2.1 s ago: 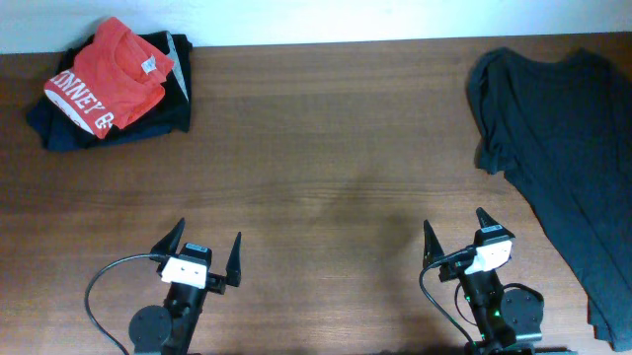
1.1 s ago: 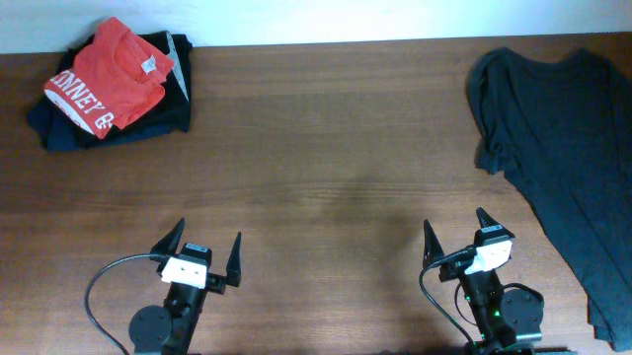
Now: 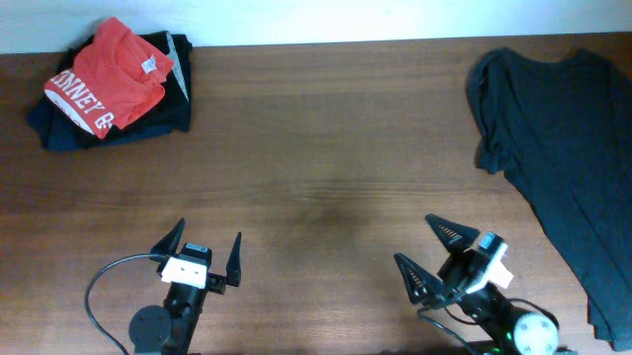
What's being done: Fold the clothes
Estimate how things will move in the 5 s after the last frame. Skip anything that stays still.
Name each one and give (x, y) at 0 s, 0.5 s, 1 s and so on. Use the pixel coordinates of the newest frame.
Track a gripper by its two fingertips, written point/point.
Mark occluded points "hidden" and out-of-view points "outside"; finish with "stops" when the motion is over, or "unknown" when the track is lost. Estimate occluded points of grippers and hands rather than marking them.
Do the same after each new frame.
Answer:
dark green t-shirt: (571, 158) (571, 158) (571, 158) (552, 158) (482, 161) (416, 163) (408, 162) (401, 161) (395, 160) stops
robot's left gripper: (186, 220)/(238, 234) (186, 220)/(238, 234) (186, 220)/(238, 234) (186, 220)/(238, 234) (186, 220)/(238, 234) (186, 220)/(238, 234) (186, 220)/(238, 234) (186, 220)/(238, 234) (186, 220)/(238, 234) (186, 220)/(238, 234) (240, 231)/(280, 279)
robot's right gripper: (399, 254)/(429, 217) (448, 128)/(502, 124) (483, 115)/(531, 123) (481, 150)/(502, 153) (482, 156)/(483, 156) (282, 187)/(286, 185) (336, 161)/(371, 150) (439, 214)/(505, 203) (402, 231)/(455, 231) (389, 233)/(438, 231) (391, 236)/(441, 234)

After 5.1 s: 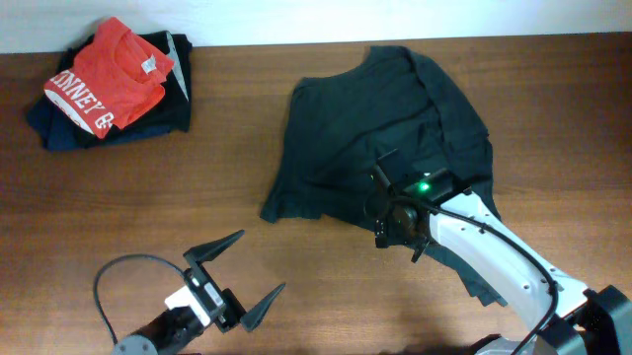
dark green t-shirt: (395, 160) (395, 160) (395, 160) (395, 160) (378, 170) (324, 189) (324, 189) (324, 189) (324, 189) (329, 182) (331, 184)
robot's left gripper: (243, 232)/(282, 282) (234, 162)/(272, 186) (224, 193)/(269, 198) (252, 215)/(281, 218) (236, 228)/(236, 228) (173, 222)/(173, 222) (183, 230)/(185, 229) stops
robot's right gripper: (391, 236)/(440, 234) (390, 236)/(440, 234) (381, 228)/(430, 228) (379, 231)/(428, 230) (387, 239)/(436, 239) (424, 228)/(472, 241) (416, 255)/(460, 268) (433, 255)/(467, 280) (442, 266)/(465, 297) (478, 219)/(479, 219) (457, 207)/(502, 233)

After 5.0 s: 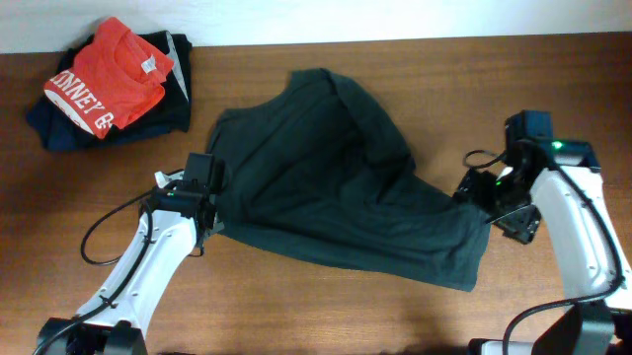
dark green t-shirt: (331, 184) (331, 184) (330, 180) (329, 175) (332, 175) (335, 176) (335, 176) (322, 178) (308, 193) (304, 224) (306, 225)
robot's left gripper: (185, 230)/(187, 230) (186, 230)/(188, 230) (186, 230)/(188, 229) (187, 231)/(189, 230) (187, 230)/(189, 229) (187, 230)/(189, 229) (187, 230)/(189, 229) (186, 237)/(186, 237) (158, 236)/(158, 236) (153, 243)/(153, 243) (173, 227)/(173, 227)
robot's right gripper: (457, 207)/(502, 233) (424, 217)/(464, 238) (452, 231)/(453, 231) (447, 199)/(491, 219) (427, 250)/(461, 272) (433, 260)/(464, 280) (433, 261)/(460, 282) (450, 267)/(451, 267) (476, 248)/(476, 248) (466, 244)/(477, 249) (359, 305)/(393, 299)

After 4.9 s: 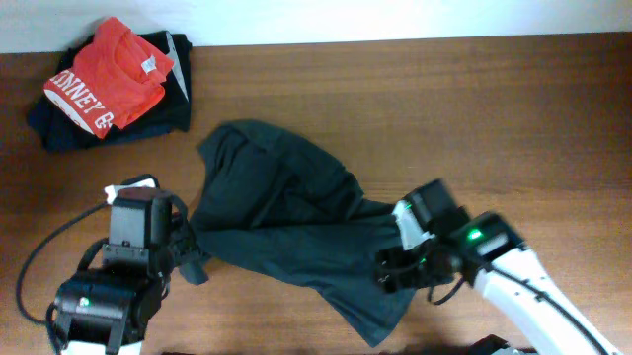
dark green t-shirt: (306, 225) (306, 225) (302, 220) (285, 190) (338, 108) (342, 110) (346, 99) (344, 50) (337, 125) (326, 168) (316, 205)
robot's left gripper: (169, 229)/(169, 229) (174, 225)/(174, 225) (174, 225)/(174, 225) (158, 202)/(158, 202) outside (178, 109)/(178, 109) (155, 45)/(155, 45) outside (139, 83)/(139, 83) (134, 184)/(134, 184) (160, 229)/(160, 229)
robot's right gripper: (375, 282)/(410, 276) (349, 333)/(382, 326) (368, 327)/(368, 327) (422, 223)/(422, 223) (607, 8)/(607, 9) (526, 86)/(526, 86) (523, 40)/(524, 40) outside (546, 127)/(547, 127) (538, 218)/(540, 219) (460, 270)/(485, 277)

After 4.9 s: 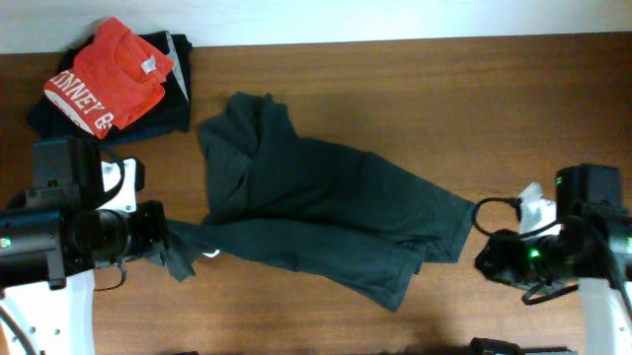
robot's left gripper: (160, 232)/(160, 232) (159, 223)/(159, 223) (158, 223)/(158, 223) (158, 223)/(158, 223) (160, 222)/(160, 222) (153, 216)/(153, 216) (163, 217)/(163, 217) (173, 204)/(173, 204) (160, 225)/(160, 225) (151, 247)/(151, 247) (162, 210)/(172, 206)
robot's right gripper: (472, 265)/(496, 271) (405, 288)/(428, 291) (390, 298)/(412, 302) (386, 301)/(394, 303) (422, 313)/(423, 313) (471, 286)/(471, 286) (482, 262)/(482, 262) (442, 274)/(442, 274) (457, 281)/(457, 281) (445, 287)/(445, 287) (436, 264)/(438, 264)

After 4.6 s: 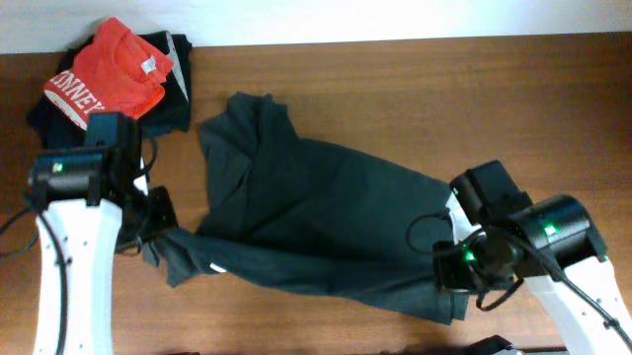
dark green t-shirt: (314, 214) (318, 212) (322, 211) (325, 211) (319, 210) (306, 209) (298, 209) (298, 209) (298, 209) (298, 208) (321, 178)
robot's left gripper: (156, 236)/(156, 236) (161, 207)/(173, 203) (172, 219)/(191, 213) (195, 212)/(229, 205) (217, 164)/(244, 164) (183, 179)/(185, 179) (170, 108)/(209, 104) (202, 131)/(229, 129) (220, 134)/(220, 134) (220, 134)/(220, 134) (206, 88)/(206, 88)
robot's right gripper: (442, 281)/(443, 281) (439, 260)/(439, 260) (482, 246)/(487, 247) (467, 220)/(519, 241) (460, 215)/(510, 237) (446, 221)/(490, 240) (400, 207)/(442, 217) (392, 207)/(435, 214) (408, 160)/(449, 163) (423, 163)/(426, 163) (480, 124)/(481, 124)

